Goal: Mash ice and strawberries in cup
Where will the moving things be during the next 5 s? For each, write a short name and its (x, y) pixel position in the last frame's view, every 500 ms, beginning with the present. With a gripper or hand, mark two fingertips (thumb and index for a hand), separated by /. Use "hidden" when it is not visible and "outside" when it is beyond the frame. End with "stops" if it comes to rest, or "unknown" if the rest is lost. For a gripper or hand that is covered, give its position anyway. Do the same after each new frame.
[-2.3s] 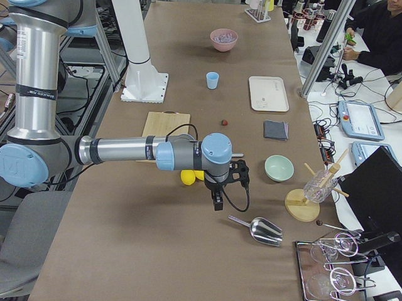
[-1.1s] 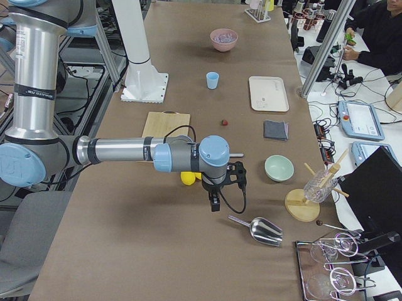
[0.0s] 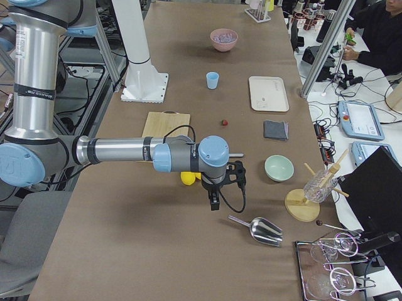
robot's left gripper: outside/(226, 0) outside/(224, 1) outside/(225, 1) outside/(225, 1) (227, 6)/(222, 11) (224, 18)/(218, 23) (220, 27)/(214, 32) (218, 33)/(213, 36) (219, 35)/(214, 39) stops
robot's right gripper: (211, 184)/(214, 206) (211, 184)/(214, 206) (210, 184)/(213, 206) (210, 181)/(214, 203) (212, 176)/(217, 197) (211, 176)/(216, 196) (210, 176)/(216, 196) (209, 177)/(215, 197) stops

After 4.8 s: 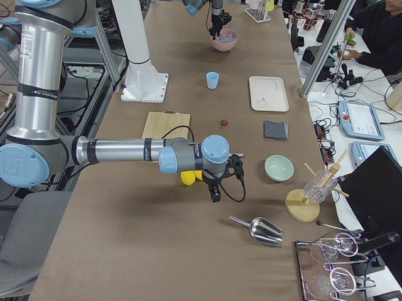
robot's left gripper: (217, 38)/(213, 41) (217, 39)/(213, 41) (217, 39)/(215, 40) (220, 33)/(219, 34) (225, 38)/(224, 40) (220, 57)/(219, 59) (214, 68)/(214, 70) (214, 68)/(212, 74) (221, 54)/(219, 60) (226, 37)/(222, 43) (223, 30)/(220, 36)
robot's right gripper: (208, 177)/(214, 198) (206, 178)/(211, 198) (205, 178)/(210, 199) (204, 178)/(209, 198) (207, 174)/(213, 194) (211, 169)/(216, 189) stops

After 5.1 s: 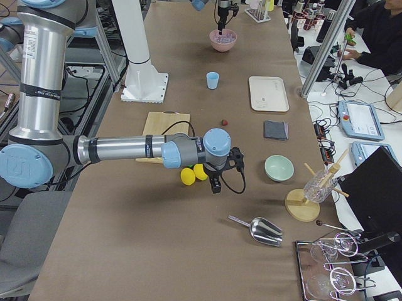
robot's left gripper: (222, 30)/(219, 36) (223, 28)/(218, 33) (225, 28)/(218, 34) (222, 33)/(215, 37) (220, 34)/(213, 38) (219, 35)/(214, 38) (219, 35)/(217, 36) (223, 30)/(221, 31) (220, 45)/(219, 47) (213, 63)/(212, 65) (211, 70)/(211, 71)
robot's right gripper: (209, 169)/(214, 189) (209, 169)/(215, 188) (208, 169)/(213, 188) (204, 168)/(209, 188) (200, 167)/(205, 187) stops

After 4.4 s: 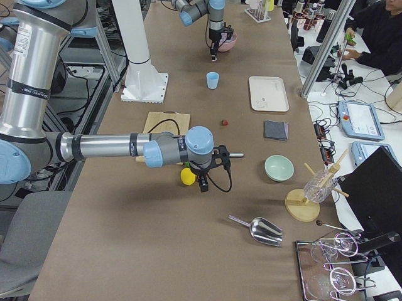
robot's left gripper: (214, 60)/(213, 62) (212, 69)/(211, 71) (212, 70)/(210, 74) (214, 62)/(211, 69) (222, 46)/(220, 52) (228, 37)/(227, 43) (230, 34)/(229, 38) (230, 35)/(228, 40) (228, 36)/(227, 41) (227, 38)/(227, 43) (229, 39)/(228, 44)

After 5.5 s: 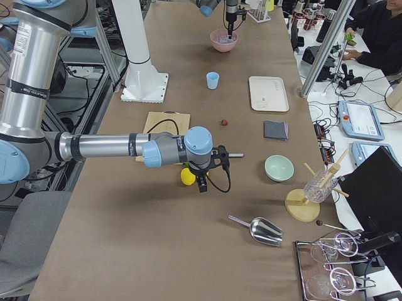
hand on the right: (345, 50)/(339, 53) (345, 50)/(339, 53) (345, 50)/(339, 53) (345, 51)/(340, 54) (345, 52)/(341, 56) (346, 53)/(342, 57) (347, 54)/(344, 58) (349, 54)/(346, 58) (355, 49)/(353, 53) (371, 33)/(368, 36) (387, 16)/(384, 20)
robot's left gripper: (230, 38)/(229, 40) (231, 36)/(231, 38) (222, 54)/(223, 56) (212, 69)/(212, 71) (211, 70)/(211, 74) (216, 59)/(215, 65) (220, 42)/(219, 48) (220, 39)/(219, 44) (220, 39)/(218, 44) (223, 34)/(222, 39) (227, 21)/(224, 27)
robot's right gripper: (197, 167)/(202, 187) (198, 167)/(203, 187) (208, 159)/(214, 179) (217, 149)/(223, 167) (226, 129)/(231, 147) (223, 107)/(225, 122) (221, 109)/(222, 121) (225, 116)/(226, 126) (225, 121)/(226, 126) (227, 106)/(228, 110) (224, 80)/(224, 84)

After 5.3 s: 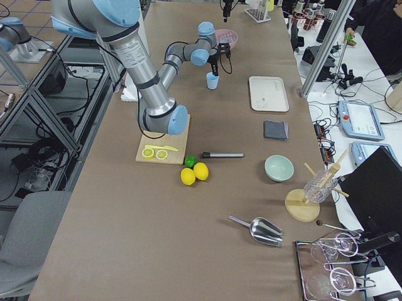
steel muddler with black tip: (223, 155) (223, 155) (223, 155) (223, 155) (223, 155) (223, 155) (223, 155) (223, 155) (223, 154) (225, 147) (228, 140)
robot's left gripper: (228, 18)/(225, 23) (227, 18)/(224, 23) (227, 18)/(224, 23) (228, 15)/(225, 20) (227, 12)/(224, 17) stops
robot's right gripper: (217, 72)/(217, 76) (214, 71)/(215, 75) (214, 68)/(215, 77) (223, 73)/(224, 85) (234, 104)/(236, 116) (241, 129)/(243, 142) (241, 142)/(242, 156) (238, 150)/(239, 162) (237, 150)/(238, 160) (236, 152)/(236, 159) (239, 145)/(239, 149)

